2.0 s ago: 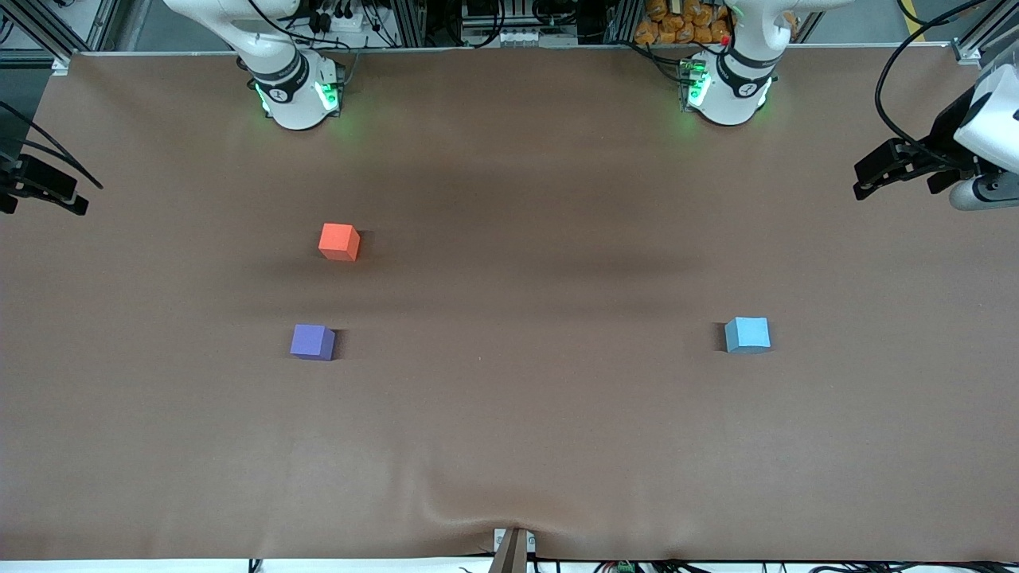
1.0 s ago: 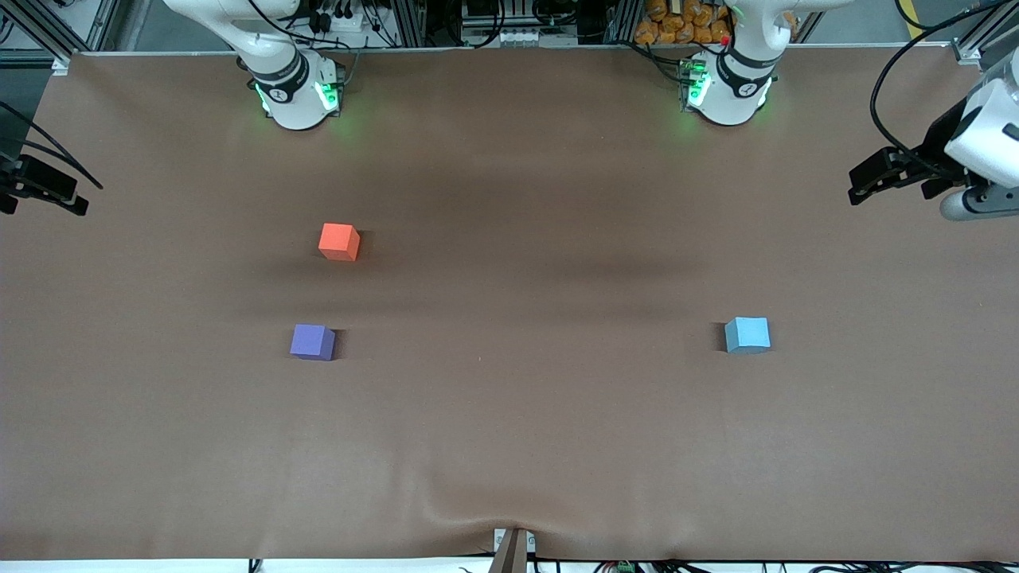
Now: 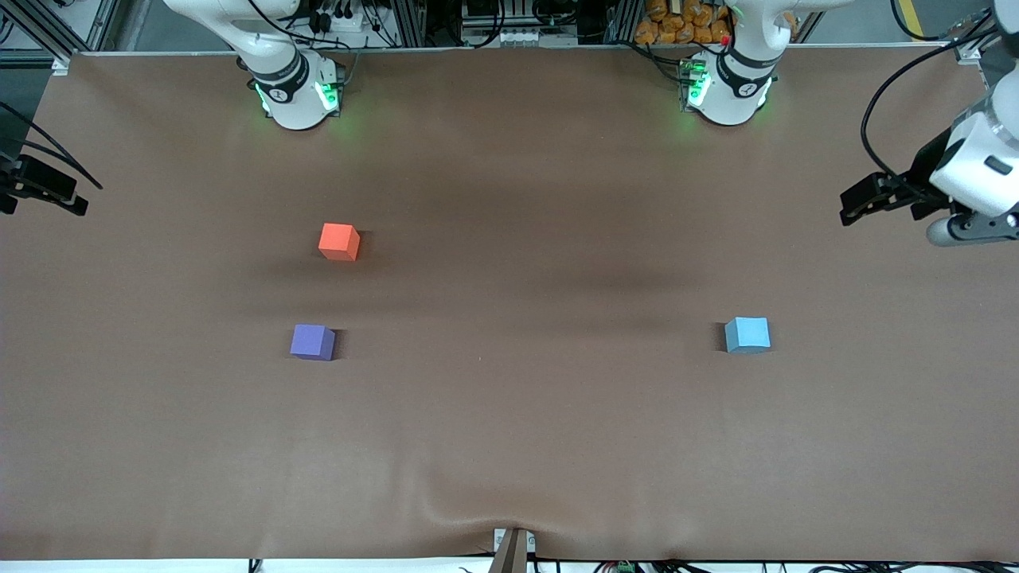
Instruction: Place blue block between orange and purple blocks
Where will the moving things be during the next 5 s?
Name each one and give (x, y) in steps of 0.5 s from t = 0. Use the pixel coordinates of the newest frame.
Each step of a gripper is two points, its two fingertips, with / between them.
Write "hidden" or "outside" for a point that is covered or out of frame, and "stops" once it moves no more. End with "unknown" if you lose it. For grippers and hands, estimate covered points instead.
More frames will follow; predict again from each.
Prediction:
light blue block: (747, 334) (747, 334) (747, 334) (747, 334) (747, 334) (747, 334) (747, 339) (684, 342) hidden hidden hidden
robot's left gripper: (846, 220)/(910, 214) (830, 240)/(892, 234) (800, 276)/(856, 271) (764, 311)/(814, 309) (744, 323)/(790, 321) (727, 335)/(770, 334) (735, 338)/(762, 338) (678, 339)/(707, 343) (556, 313)/(584, 318) (491, 293)/(518, 295) (473, 290)/(505, 291)
robot's right gripper: (17, 208)/(83, 210) (16, 208)/(82, 210) (17, 210)/(83, 211) (20, 217)/(85, 218) (29, 227)/(93, 229) (31, 234)/(95, 235) (30, 234)/(94, 236) (30, 234)/(94, 236) (30, 234)/(94, 236) (38, 238)/(101, 239) (166, 297)/(221, 290)

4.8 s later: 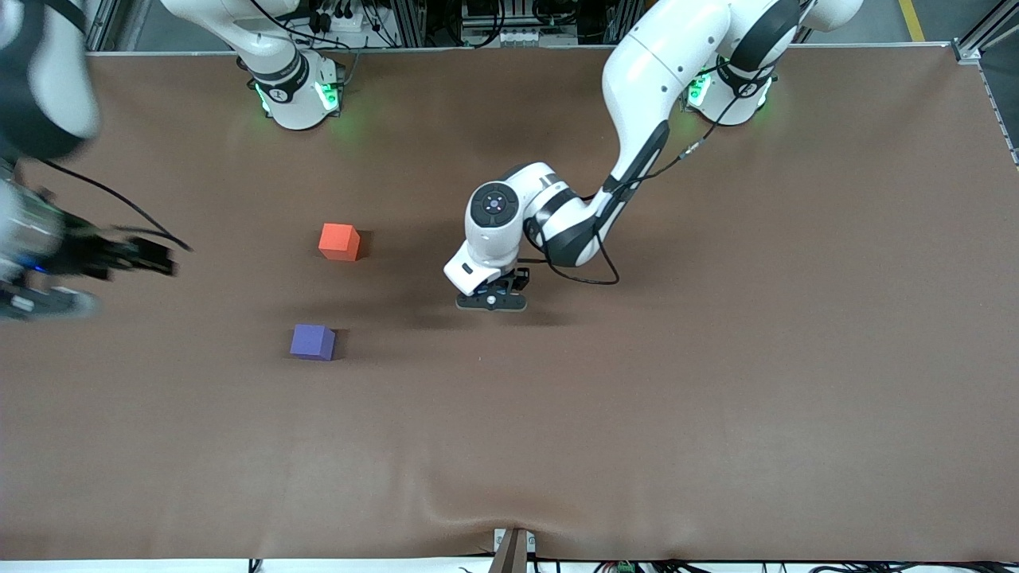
light blue block: hidden hidden (492, 293) (492, 293) hidden hidden hidden hidden (488, 293) (426, 295) (364, 297)
robot's left gripper: (478, 290)/(504, 290) (468, 298)/(511, 298) (614, 347)/(665, 330) (793, 318)/(851, 296) (858, 279)/(920, 259) (864, 268)/(927, 249) (886, 246)/(953, 230) (882, 207)/(949, 192) (875, 212)/(942, 198) stops
robot's right gripper: (110, 273)/(169, 269) (216, 322)/(266, 315) (298, 334)/(342, 322) (368, 320)/(412, 310) (447, 306)/(491, 299) (473, 299)/(515, 293) (467, 304)/(509, 298) (467, 300)/(509, 294) (467, 292)/(501, 289) (457, 303)/(484, 304) (346, 310)/(373, 313)

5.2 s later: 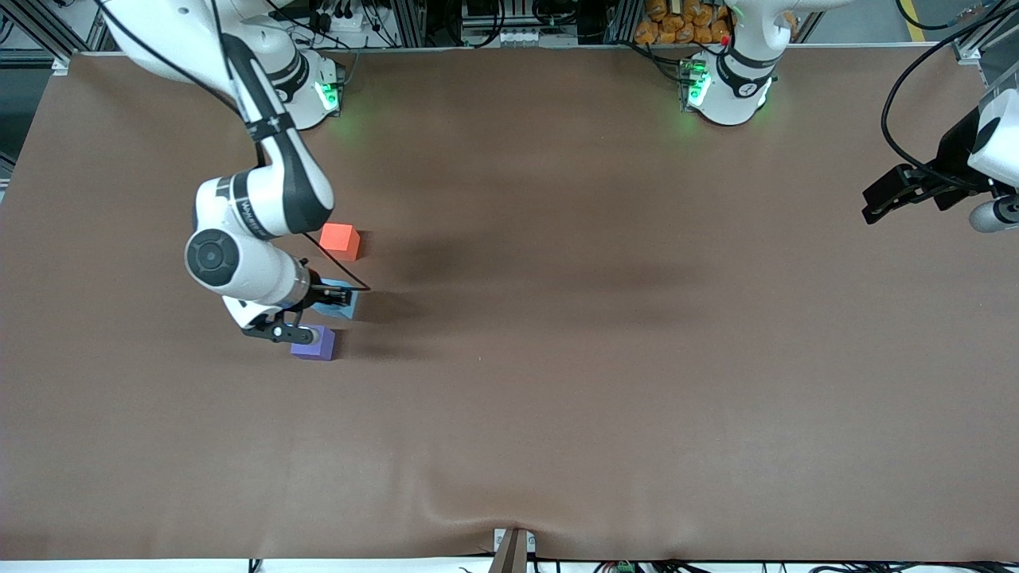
robot's left gripper: (870, 219)/(935, 205) (868, 221)/(934, 208) (868, 221)/(933, 208) (870, 224)/(935, 211) (869, 226)/(934, 212) (865, 230)/(930, 217) (864, 230)/(929, 218) (858, 229)/(922, 218) (851, 218)/(915, 207) (848, 210)/(913, 200) (849, 209)/(915, 200)
robot's right gripper: (318, 297)/(343, 300) (291, 290)/(315, 292) (307, 292)/(330, 294) (311, 293)/(335, 295) (302, 289)/(340, 293) (274, 296)/(314, 301) (170, 289)/(218, 294) (90, 240)/(145, 245) (38, 181)/(100, 186) (28, 170)/(93, 176) (28, 171)/(94, 175)

